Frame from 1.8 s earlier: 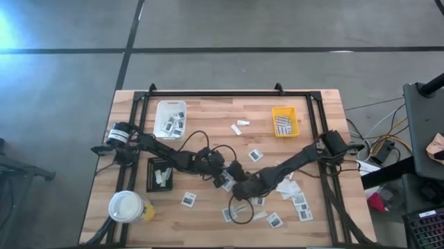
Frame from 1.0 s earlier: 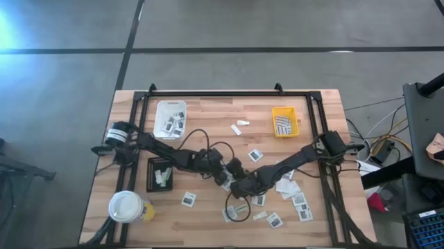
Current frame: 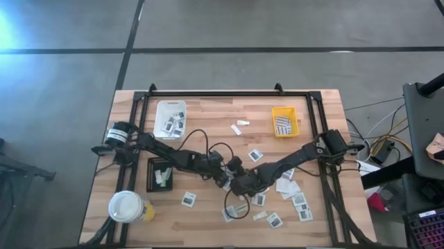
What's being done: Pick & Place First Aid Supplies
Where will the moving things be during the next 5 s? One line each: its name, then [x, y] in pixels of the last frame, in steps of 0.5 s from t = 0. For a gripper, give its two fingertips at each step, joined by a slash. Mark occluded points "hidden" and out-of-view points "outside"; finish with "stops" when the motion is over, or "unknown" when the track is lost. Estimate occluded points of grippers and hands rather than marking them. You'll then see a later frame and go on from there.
robot's right gripper: [236, 179]/[235, 178] [236, 179]/[236, 179] [238, 179]/[238, 179] [245, 165]/[245, 165] [240, 166]/[240, 166] [233, 167]/[233, 167] [233, 166]/[234, 164] [232, 169]/[234, 165] [233, 175]/[235, 172] [235, 180]/[237, 177] [233, 178]/[235, 176]

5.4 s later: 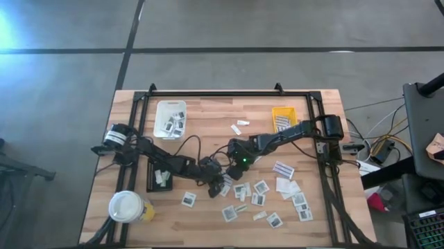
blue-striped bandage packet: [225, 178] [226, 180] [230, 181] [239, 181] [248, 174] [259, 166] [271, 139] [282, 120] stops
robot's left gripper: [220, 180]/[222, 183] [223, 179]/[224, 182] [224, 178]/[224, 181] [226, 176]/[227, 180] stops
robot's right gripper: [232, 179]/[234, 176] [234, 178]/[234, 178] [235, 179]/[235, 179] [242, 179]/[242, 179] [250, 176]/[250, 176] [258, 171]/[258, 171] [271, 139]/[271, 139] [286, 123]/[286, 123] [285, 125]/[285, 125] stops

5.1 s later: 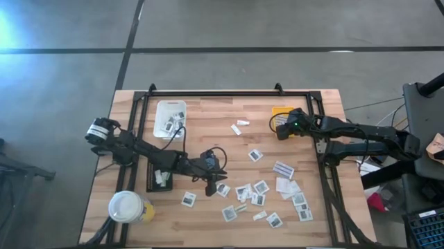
robot's left gripper: [227, 174]/[227, 177] [224, 182]/[224, 186] [220, 187]/[220, 190] [221, 181]/[220, 186] [223, 181]/[222, 189] [226, 182]/[225, 189] [223, 179]/[222, 186] [220, 180]/[220, 186] [218, 181]/[218, 184] stops
robot's right gripper: [283, 127]/[286, 126] [278, 127]/[282, 125] [274, 143]/[276, 141] [273, 146]/[274, 145] stops

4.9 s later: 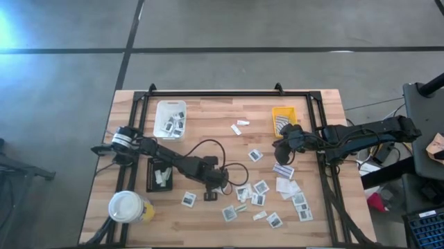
square white wipe packet: [219, 187] hidden hidden [189, 135] [176, 122] [176, 124] [176, 122] [176, 121] [175, 121] hidden [173, 122]
robot's left gripper: [217, 182]/[217, 182] [211, 174]/[211, 174] [200, 157]/[200, 157] [182, 129]/[182, 129] [166, 125]/[166, 125] [165, 126]/[165, 126] [163, 124]/[163, 124] [161, 121]/[164, 122] [164, 119]/[168, 121] [186, 124]/[190, 128] [208, 141]/[211, 146]
robot's right gripper: [273, 146]/[274, 144] [273, 146]/[274, 145] [272, 148]/[273, 147] [271, 152]/[272, 150] [269, 153]/[270, 152] [265, 156]/[266, 155] [259, 163]/[259, 162] [259, 164]/[259, 162] [258, 164]/[258, 162] [264, 175]/[264, 173] [279, 172]/[280, 171]

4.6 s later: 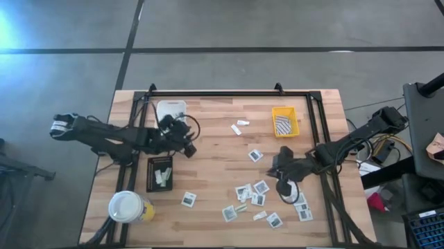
blue-striped bandage packet: hidden [283, 169] [283, 169] [282, 169] [270, 171] [257, 173] [252, 174] [250, 174] stops
robot's left gripper: [192, 128]/[195, 132] [213, 144]/[215, 149] [230, 151]/[232, 156] [235, 156]/[237, 161] [236, 160]/[237, 166] [234, 162]/[236, 167] [240, 168]/[242, 173] [243, 168]/[245, 172] [239, 168]/[240, 172] stops
robot's right gripper: [268, 175]/[268, 173] [279, 172]/[280, 170] [281, 171]/[282, 170] [284, 171]/[286, 170] [271, 171]/[272, 170] [255, 174]/[256, 173] [252, 174]/[253, 173] [251, 175]/[252, 174] [251, 175]/[252, 173] [262, 177]/[263, 175] [265, 181]/[267, 179]

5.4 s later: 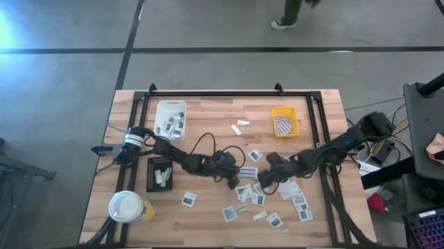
blue-striped bandage packet: [248, 172] [248, 172] [247, 172] [247, 172] [247, 172] [247, 172] [249, 170] [257, 156] [268, 139] [278, 122] [287, 109]
robot's left gripper: [235, 170]/[236, 173] [234, 170]/[236, 173] [234, 170]/[236, 173] [234, 170]/[236, 173] [237, 170]/[238, 173] [236, 169]/[237, 172] [234, 167]/[236, 170] [231, 164]/[232, 167] [222, 158]/[224, 161] [213, 152]/[215, 155] [213, 152]/[215, 155]
robot's right gripper: [260, 178]/[263, 176] [257, 176]/[260, 176] [254, 177]/[257, 177] [252, 177]/[256, 177] [254, 176]/[254, 176] [253, 177]/[253, 177] [254, 175]/[254, 175] [263, 159]/[263, 159] [273, 134]/[273, 134] [285, 116]/[285, 116] [290, 117]/[290, 117]

